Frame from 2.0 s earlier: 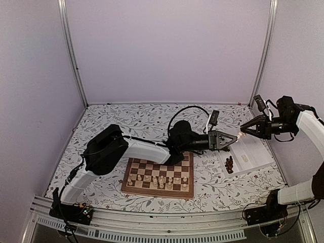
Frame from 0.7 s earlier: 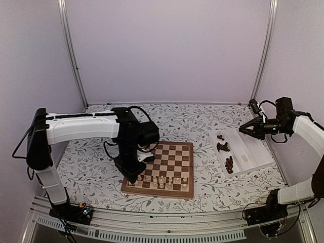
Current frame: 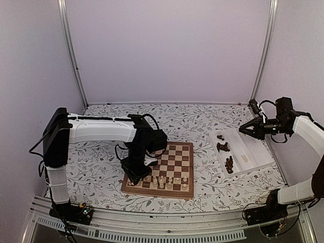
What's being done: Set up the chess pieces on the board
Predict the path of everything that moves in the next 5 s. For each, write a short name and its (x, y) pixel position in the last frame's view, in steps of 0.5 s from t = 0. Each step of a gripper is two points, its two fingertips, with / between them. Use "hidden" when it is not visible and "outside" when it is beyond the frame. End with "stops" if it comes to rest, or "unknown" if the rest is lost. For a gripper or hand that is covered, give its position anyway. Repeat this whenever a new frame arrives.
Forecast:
white chess bishop: (244, 133) (244, 133) (244, 133) (243, 129) (239, 115) (236, 113) (235, 113) (235, 113) (236, 113) (224, 126) (204, 150)
robot's left gripper: (134, 184)/(134, 184) (133, 183)/(135, 185) (133, 182)/(136, 185) (153, 147)/(158, 151) (198, 114)/(209, 119) (226, 103)/(234, 108) (234, 111)/(240, 115) (238, 116)/(242, 119) (240, 117)/(240, 118) (226, 130)/(227, 131) (198, 160)/(199, 160)
robot's right gripper: (241, 130)/(241, 128) (241, 130)/(241, 128) (241, 130)/(241, 129) (240, 126)/(241, 125) (240, 109)/(239, 108) (237, 109)/(235, 109) (236, 109)/(235, 109) (236, 109)/(235, 108) (237, 108)/(235, 108) (239, 106)/(237, 100) (221, 147)/(218, 136)

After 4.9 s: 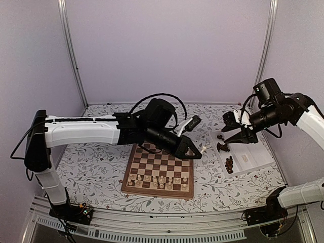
white chess bishop: (204, 150) hidden hidden hidden (204, 139) (205, 139) (204, 141) (187, 154) (152, 178) (148, 182) (148, 183)
robot's left gripper: (200, 157)/(201, 157) (198, 168)/(198, 168) (197, 172)/(198, 172) (183, 155)/(186, 157) (188, 135)/(196, 142) (198, 130)/(205, 138) (205, 136)/(206, 137) (187, 145)/(188, 146) (150, 174)/(152, 175) (149, 179)/(150, 180) (148, 180)/(150, 181)
robot's right gripper: (225, 142)/(223, 132) (207, 165)/(202, 154) (201, 167)/(200, 164) (203, 155)/(203, 152) (202, 149)/(200, 146) (201, 149)/(200, 146) (201, 149)/(200, 146) (214, 157)/(211, 147) (216, 156)/(215, 147) stops

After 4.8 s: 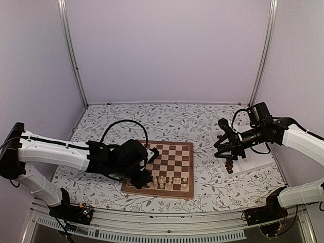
robot's left gripper: (149, 179)/(150, 180) (147, 182)/(149, 183) (147, 181)/(148, 182) (147, 180)/(151, 183) (147, 182)/(150, 184) (146, 182)/(149, 184) (146, 183)/(149, 186) (145, 176)/(151, 180) (160, 149)/(167, 155) (172, 146)/(179, 151) (175, 150)/(182, 156)
robot's right gripper: (215, 155)/(215, 146) (215, 155)/(215, 146) (215, 155)/(215, 146) (215, 155)/(215, 146) (215, 155)/(215, 146) (215, 155)/(215, 146) (215, 156)/(215, 147) (233, 135)/(234, 129) (246, 155)/(248, 152) (245, 158)/(248, 156) (243, 161)/(245, 159)

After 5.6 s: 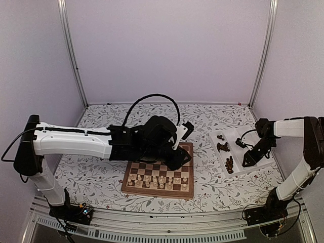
white chess knight: hidden (244, 161) (215, 146) hidden hidden (213, 147) (213, 131) (213, 119) (213, 117) (213, 114) (198, 147)
robot's left gripper: (184, 153)/(191, 158) (191, 153)/(197, 158) (205, 147)/(212, 151) (211, 151)/(216, 153) (214, 151)/(216, 152) (213, 149)/(215, 150) (208, 124)/(208, 124) (211, 122)/(211, 122) (212, 120)/(213, 119) (207, 123)/(209, 122) (146, 111)/(153, 112)
robot's right gripper: (244, 167)/(247, 164) (244, 157)/(245, 156) (217, 150)/(217, 148) (215, 155)/(214, 152) (216, 155)/(215, 153) (217, 152)/(216, 147) (221, 119)/(218, 113) (220, 125)/(215, 118) (216, 124)/(215, 121) (217, 117)/(216, 115) (196, 150)/(195, 147)

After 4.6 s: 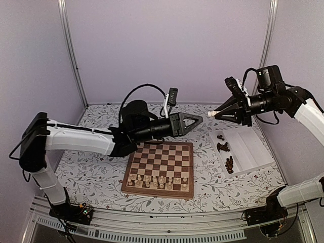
white chess knight: (213, 113) (195, 155) (183, 181) (180, 183) (180, 185) stops
robot's left gripper: (199, 119)/(202, 118) (135, 114)/(143, 116) (103, 127)/(112, 129) (101, 127)/(110, 129) (101, 127)/(110, 129) (102, 127)/(111, 129) (103, 128)/(111, 130) stops
robot's right gripper: (215, 116)/(215, 113) (193, 160)/(192, 157) (187, 184)/(186, 182) (184, 185)/(183, 183) (183, 185)/(182, 182) (180, 186)/(180, 184) (180, 188)/(178, 184) (179, 189)/(177, 182) (195, 187)/(193, 180) (188, 187)/(187, 178) (189, 192)/(188, 185)

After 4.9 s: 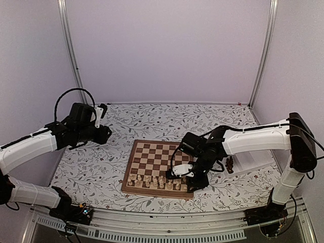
white chess rook: (188, 188) (188, 188) (190, 173) (191, 156) (191, 148) (191, 148) hidden hidden hidden hidden hidden
robot's left gripper: (102, 130)/(111, 132) (103, 130)/(111, 133) (112, 128)/(119, 129) (163, 127)/(170, 130) (185, 143)/(191, 146) (193, 148)/(195, 149) (190, 156)/(192, 157) (191, 181)/(192, 183) (189, 183)/(190, 185) (187, 185)/(189, 187) (188, 185)/(191, 190)
robot's right gripper: (189, 192)/(188, 185) (190, 191)/(190, 186) (191, 185)/(191, 182) (195, 154)/(194, 151) (193, 153)/(193, 150) (193, 152)/(193, 150) (209, 152)/(208, 143) (215, 144)/(217, 137) stops

